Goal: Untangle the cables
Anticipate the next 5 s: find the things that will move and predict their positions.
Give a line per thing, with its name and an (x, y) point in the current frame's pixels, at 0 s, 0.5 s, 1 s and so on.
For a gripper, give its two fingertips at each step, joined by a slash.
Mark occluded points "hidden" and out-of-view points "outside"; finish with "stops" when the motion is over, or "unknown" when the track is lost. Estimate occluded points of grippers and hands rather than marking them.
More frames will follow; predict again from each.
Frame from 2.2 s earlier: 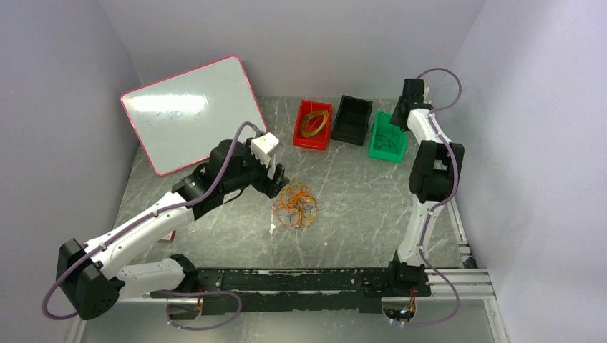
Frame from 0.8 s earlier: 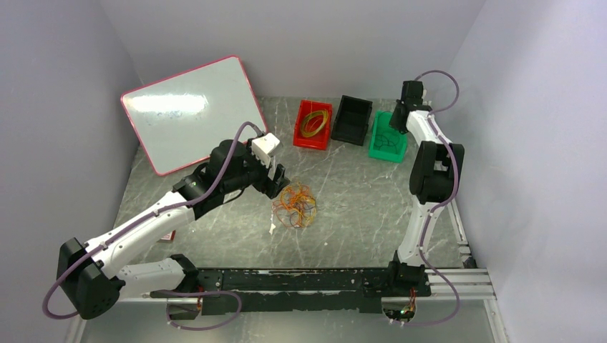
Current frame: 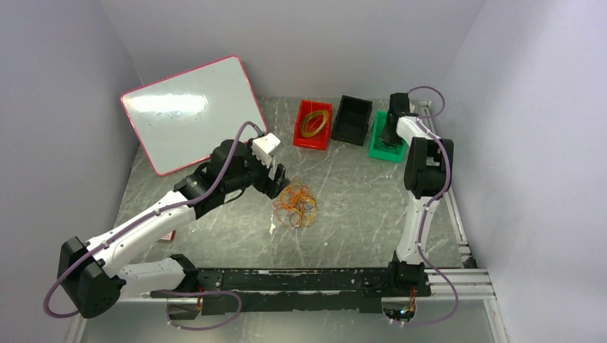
thin purple cable: (297, 210) (297, 210) (297, 210) (297, 210) (297, 210) (297, 210) (297, 210) (297, 210) (297, 209) (294, 200) (288, 182)
robot's left gripper: (271, 164)/(289, 181) (271, 164)/(289, 181) (268, 161)/(289, 179) (268, 163)/(290, 176) (274, 173)/(293, 180) (283, 188)/(300, 194) (282, 191)/(300, 197) (282, 192)/(300, 197) (284, 190)/(301, 196) (265, 179)/(289, 186) (265, 169)/(287, 186)
robot's right gripper: (387, 144)/(388, 144) (388, 130)/(396, 133) (393, 115)/(403, 119) (340, 138)/(350, 139) (343, 155)/(353, 158) (329, 182)/(338, 184) (313, 203)/(320, 203) (311, 201)/(316, 202) (314, 198)/(314, 198) (300, 171)/(300, 171) (288, 145)/(288, 145)

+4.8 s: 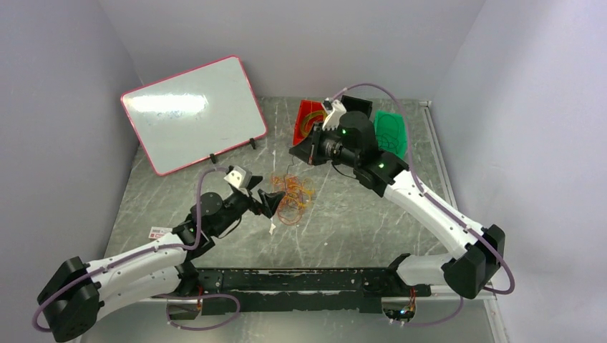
thin purple cable: (290, 189) (282, 168) (274, 147) (287, 124) (306, 100) (335, 97) (348, 105) (350, 128) (363, 135) (351, 125) (322, 115)
orange and yellow cable tangle: (292, 197) (290, 194) (288, 191) (287, 193) (286, 197) (285, 198) (285, 198) (285, 198) stops
robot's left gripper: (263, 176)/(284, 191) (271, 159)/(293, 177) (283, 163)/(299, 177) (289, 179)/(301, 192) (284, 188)/(298, 202) (284, 190)/(297, 203) (288, 200)/(289, 200) (280, 197)/(281, 198) (265, 200)/(266, 200) (265, 189)/(277, 194) (264, 173)/(281, 182)
robot's right gripper: (291, 150)/(291, 150) (282, 147)/(282, 147) (275, 113)/(275, 113) (295, 43)/(295, 43) (344, 9)/(344, 9) (397, 3)/(397, 3) (396, 40)/(396, 40) (401, 92)/(401, 92) (462, 81)/(462, 81) (412, 68)/(412, 68) (356, 72)/(356, 72)

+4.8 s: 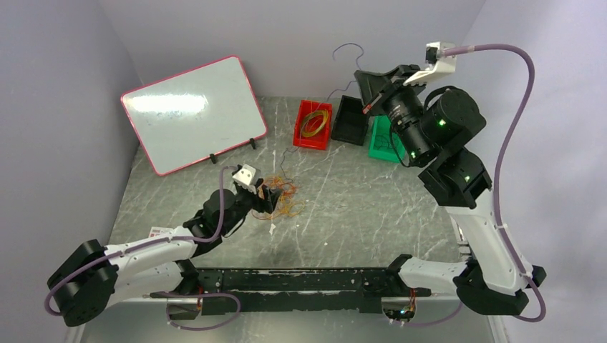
thin purple cable: (320, 114) (327, 117) (334, 121) (336, 123) (334, 122) (330, 121) (314, 150) (306, 159) (303, 164) (300, 164) (297, 161)
robot's left gripper: (264, 179)/(282, 188) (268, 173)/(282, 182) (276, 180)/(287, 189) (271, 181)/(282, 191) (281, 178)/(291, 187) (291, 173)/(291, 174) (284, 150)/(284, 151) (277, 136)/(277, 136) (277, 127)/(278, 128) (281, 134)/(282, 135) (284, 132)/(284, 133)
robot's right gripper: (359, 71)/(359, 71) (365, 71)/(365, 71) (370, 73)/(370, 73) (371, 75)/(371, 75) (371, 76)/(371, 76) (370, 83)/(370, 83) (344, 125)/(344, 125) (328, 162)/(328, 162) (328, 163)/(332, 163) (330, 150)/(346, 151) (277, 184)/(290, 179)

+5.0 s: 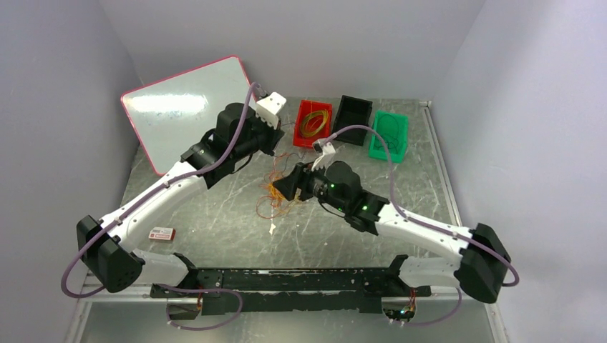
thin purple cable: (297, 161) (295, 160) (290, 153) (287, 130) (288, 120) (287, 113) (286, 113) (285, 113) (285, 113) (296, 103) (298, 131)
robot's left gripper: (284, 132)/(284, 133) (284, 132)/(285, 133) (283, 128)/(284, 128) (277, 78)/(278, 78) (270, 62)/(271, 63) (265, 53)/(266, 53) (265, 54)/(266, 54) (266, 54)/(266, 55) (266, 54)/(267, 55) (269, 69)/(270, 69) (280, 99)/(280, 100)
robot's right gripper: (274, 182)/(288, 178) (267, 173)/(276, 172) (267, 176)/(267, 176) (266, 204)/(266, 204) (265, 201)/(272, 198) (287, 183)/(306, 176) (287, 152)/(310, 143) (294, 178)/(312, 167) (288, 170)/(304, 159) (307, 138)/(307, 138) (331, 118)/(331, 118)

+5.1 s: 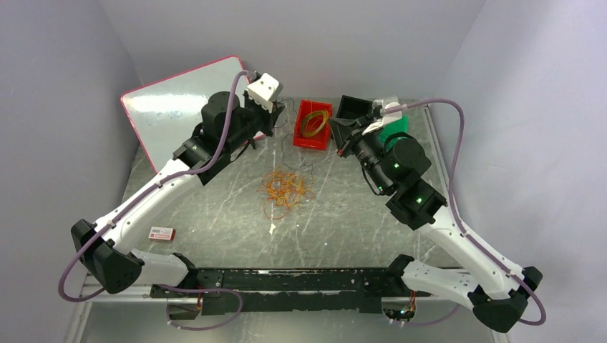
thin purple cable: (297, 144) (297, 140) (297, 135) (297, 123) (316, 109) (351, 96) (372, 99) (373, 109) (370, 116) (367, 117) (367, 107)
robot's left gripper: (283, 105)/(284, 105) (290, 98)/(291, 99) (291, 93)/(291, 94) (289, 92)/(290, 93) (285, 102)/(286, 102) (334, 112)/(335, 112) (366, 109)/(366, 110) (368, 128)/(368, 128) (364, 123)/(364, 123) (360, 130)/(360, 130) (358, 127)/(358, 128)
robot's right gripper: (330, 117)/(330, 117) (305, 153)/(324, 145) (291, 155)/(307, 151) (293, 145)/(300, 145) (329, 108)/(329, 108) (391, 79)/(391, 79) (403, 83)/(403, 83) (392, 111)/(392, 111) (383, 133)/(383, 133) (373, 139)/(373, 139) (388, 112)/(388, 112)

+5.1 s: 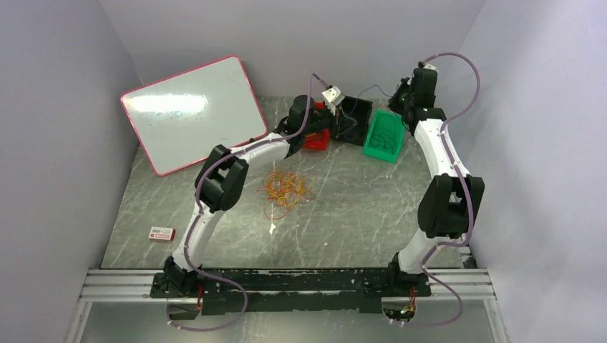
thin purple cable: (368, 102) (377, 98) (387, 94) (369, 99) (364, 99) (364, 105) (362, 109) (353, 126) (353, 138) stops
robot's right gripper: (391, 101)/(391, 101) (398, 91)/(398, 91) (423, 76)/(423, 76) (395, 85)/(395, 85) (385, 102)/(385, 102) (380, 108)/(380, 108) (380, 114)/(387, 118) (396, 109)/(407, 115) (378, 106)/(388, 113) (357, 120)/(371, 123) (364, 123)/(379, 125)

